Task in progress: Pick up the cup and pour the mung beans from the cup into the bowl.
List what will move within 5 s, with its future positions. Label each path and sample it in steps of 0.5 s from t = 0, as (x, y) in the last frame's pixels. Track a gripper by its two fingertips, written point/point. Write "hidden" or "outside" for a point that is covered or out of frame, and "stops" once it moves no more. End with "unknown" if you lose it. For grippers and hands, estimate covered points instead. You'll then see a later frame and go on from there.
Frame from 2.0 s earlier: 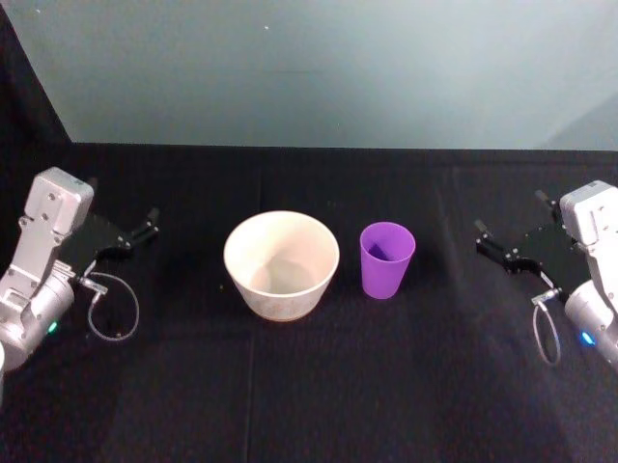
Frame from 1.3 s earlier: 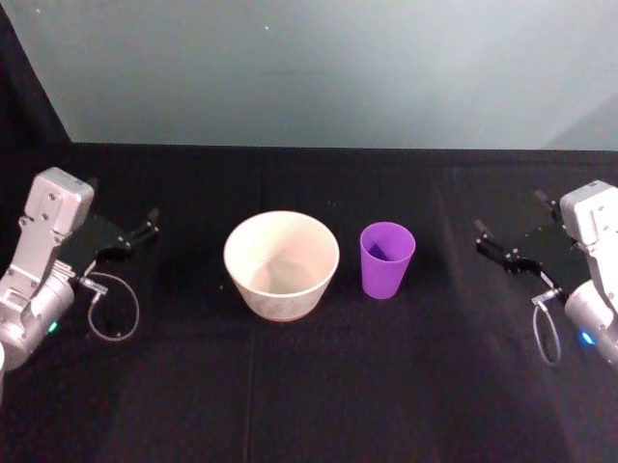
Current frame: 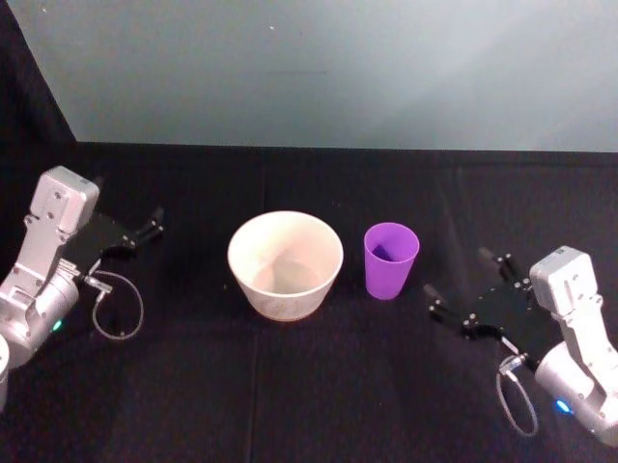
purple cup: (388, 259) (388, 259) (388, 259) (388, 259) (390, 238) (396, 207) (399, 193) stops
robot's right gripper: (422, 289)/(473, 252) (384, 277)/(433, 244) (361, 265)/(408, 236) (354, 259)/(399, 233) (360, 244)/(395, 222) (368, 191)/(407, 168) stops

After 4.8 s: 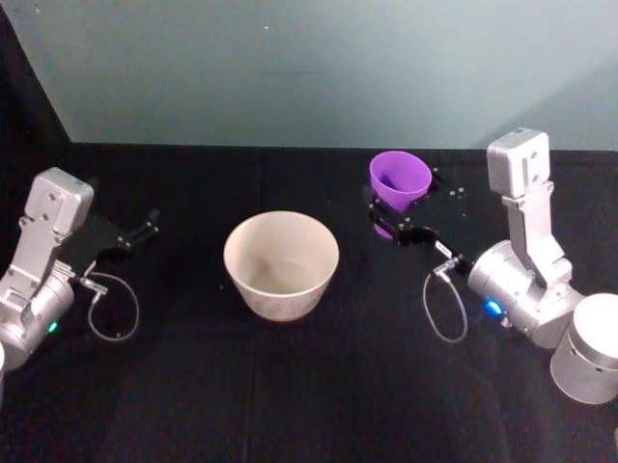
purple cup: (399, 194) (399, 194) (399, 194) (400, 194) (403, 194) (396, 193) (379, 189) (353, 189) (329, 192) (325, 198) (320, 204)
robot's right gripper: (368, 189)/(407, 167) (368, 189)/(407, 167) (368, 189)/(407, 167) (368, 189)/(407, 167) (368, 189)/(407, 167) (365, 191)/(404, 167) (350, 201)/(382, 163) (325, 202)/(345, 156) (311, 213)/(316, 167) (301, 221)/(296, 177) (303, 227)/(296, 186)

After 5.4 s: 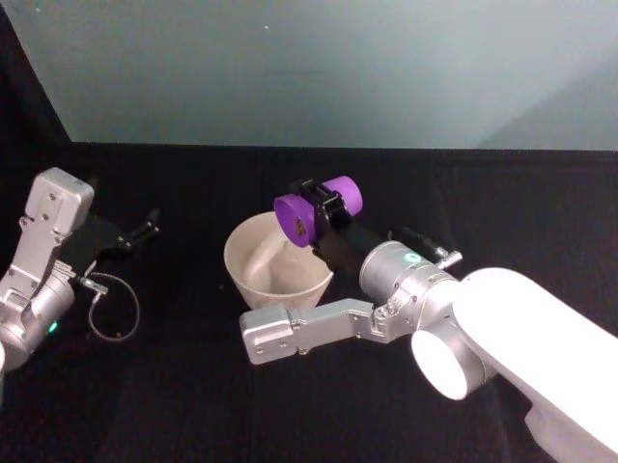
purple cup: (317, 209) (315, 208) (315, 209) (316, 208) (316, 207) (316, 206) (313, 204) (311, 202) (311, 201) (309, 200) (305, 201)
mung beans: (302, 226) (298, 231) (295, 238) (291, 249) (286, 262) (283, 268) (282, 271) stops
robot's right gripper: (302, 230)/(292, 191) (301, 228)/(289, 191) (303, 229)/(289, 193) (303, 228)/(290, 192) (303, 227)/(289, 191) (303, 226)/(289, 190) (301, 223)/(286, 188) (300, 222)/(282, 188) (298, 221)/(278, 188) (299, 219)/(276, 189) (298, 220)/(267, 196)

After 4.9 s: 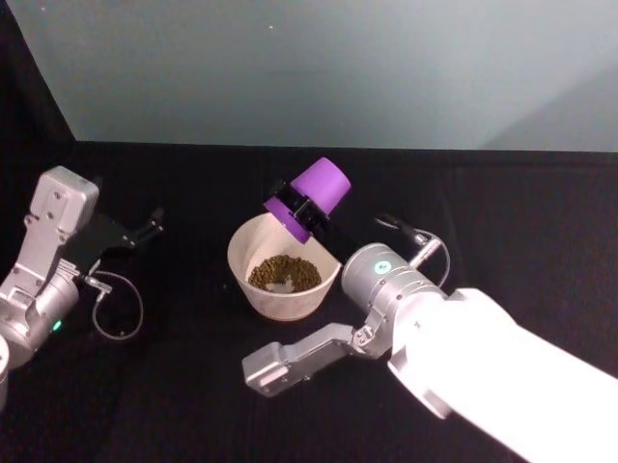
purple cup: (307, 200) (296, 205) (295, 201) (313, 177) (330, 158) (347, 140) (358, 138) (380, 156) (400, 179) (397, 208) (394, 233)
robot's right gripper: (299, 219)/(271, 193) (295, 220)/(259, 205) (296, 221)/(258, 209) (304, 189)/(292, 150) (330, 151)/(354, 106) (334, 149)/(361, 105) (335, 156)/(362, 112) (358, 161)/(398, 128) (372, 182)/(412, 162) (364, 217)/(401, 200) (365, 227)/(402, 210)

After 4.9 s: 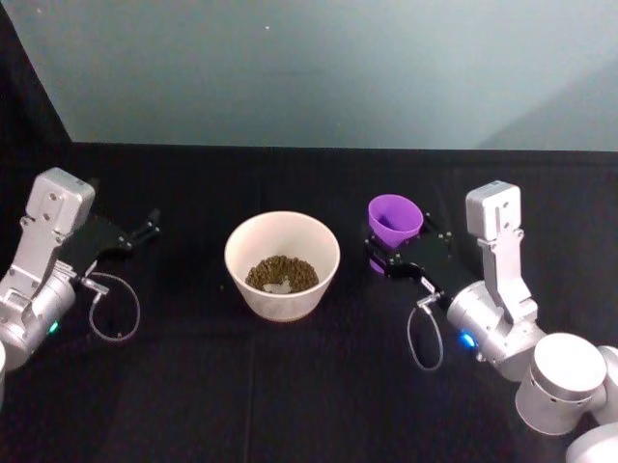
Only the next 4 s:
purple cup: (394, 232) (393, 239) (392, 245) stops
robot's right gripper: (365, 226)/(402, 209) (363, 231)/(400, 214) (358, 239)/(408, 216) (361, 224)/(413, 202) (386, 178)/(443, 157) (443, 172)/(501, 152) (446, 204)/(503, 184) stops

